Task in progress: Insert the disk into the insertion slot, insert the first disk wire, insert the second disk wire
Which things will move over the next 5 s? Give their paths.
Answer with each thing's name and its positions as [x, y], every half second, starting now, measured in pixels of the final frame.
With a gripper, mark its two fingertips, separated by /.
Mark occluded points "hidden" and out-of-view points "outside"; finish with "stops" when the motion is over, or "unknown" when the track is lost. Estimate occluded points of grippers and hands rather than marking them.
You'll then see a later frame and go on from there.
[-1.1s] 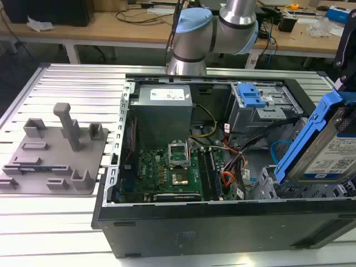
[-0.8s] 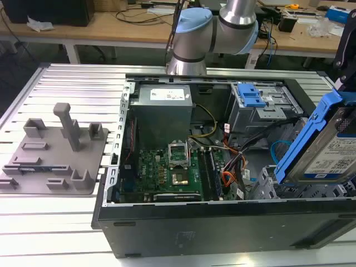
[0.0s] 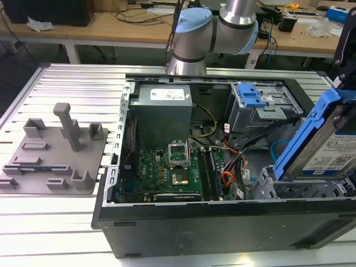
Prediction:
hard disk in blue caddy: [332, 138] [331, 137] [331, 135] [331, 134] [331, 132] [331, 130] [330, 128] stops
gripper: [330, 109]/[342, 125] [327, 104]/[338, 121] [328, 105]/[339, 121] [329, 105]/[340, 121] [329, 105]/[340, 121] [330, 103]/[341, 119] [326, 99]/[336, 114] stops

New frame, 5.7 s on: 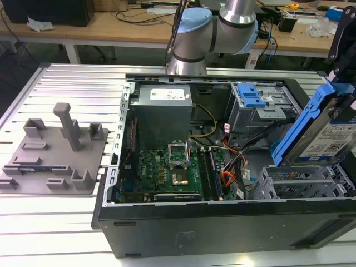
hard disk in blue caddy: [329, 126] [328, 127] [328, 128] [327, 129] [326, 130] [325, 132] [324, 133] [323, 135] [322, 136] [321, 138] [320, 141]
gripper: [326, 101]/[336, 116] [325, 101]/[336, 116] [324, 103]/[335, 118] [323, 104]/[334, 119] [322, 106]/[333, 121] [322, 107]/[332, 122] [321, 109]/[331, 124] [320, 111]/[329, 126] [319, 113]/[329, 128] [318, 114]/[327, 129] [317, 117]/[327, 132]

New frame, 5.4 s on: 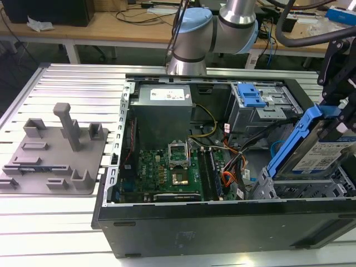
hard disk in blue caddy: [318, 144] [310, 156] [301, 168] [293, 181] [288, 188] stops
gripper: [315, 120]/[325, 135] [312, 125]/[321, 140] [308, 132]/[317, 147] [303, 134]/[316, 157] [302, 131]/[318, 160] [302, 131]/[318, 160] [302, 131]/[318, 160] [303, 132]/[319, 161] [317, 146]/[339, 175] [313, 139]/[335, 164] [305, 127]/[325, 148]

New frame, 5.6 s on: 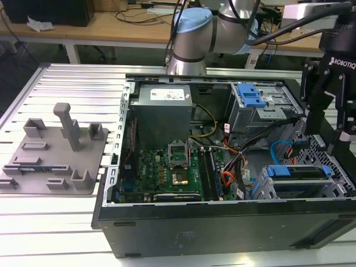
gripper: [309, 133]/[332, 152] [306, 132]/[325, 150] [303, 128]/[322, 143] [304, 129]/[319, 140] [308, 131]/[321, 140] [308, 129]/[321, 137] [305, 129]/[318, 138] [299, 128]/[310, 136] [298, 127]/[308, 134] [299, 128]/[311, 135] [296, 130]/[308, 137]

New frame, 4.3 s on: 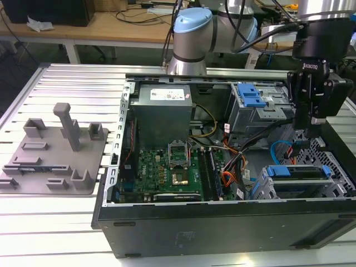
gripper: [299, 127]/[310, 135] [297, 129]/[308, 137] [297, 131]/[309, 138] [298, 133]/[310, 141] [297, 136]/[309, 144] [297, 139]/[309, 146] [298, 139]/[310, 146] [299, 140]/[308, 145] stops

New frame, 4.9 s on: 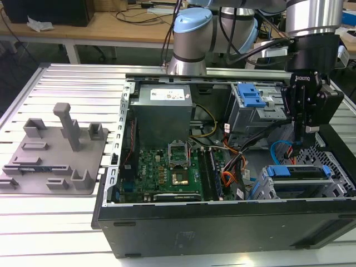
gripper: [299, 140]/[306, 144] [298, 140]/[305, 144] [299, 142]/[303, 144] [299, 142]/[303, 144] [300, 143]/[302, 144] [301, 143]/[303, 144] [296, 143]/[298, 144] [301, 143]/[303, 144] [306, 144]/[309, 145] [305, 144]/[307, 145] [301, 141]/[303, 143]

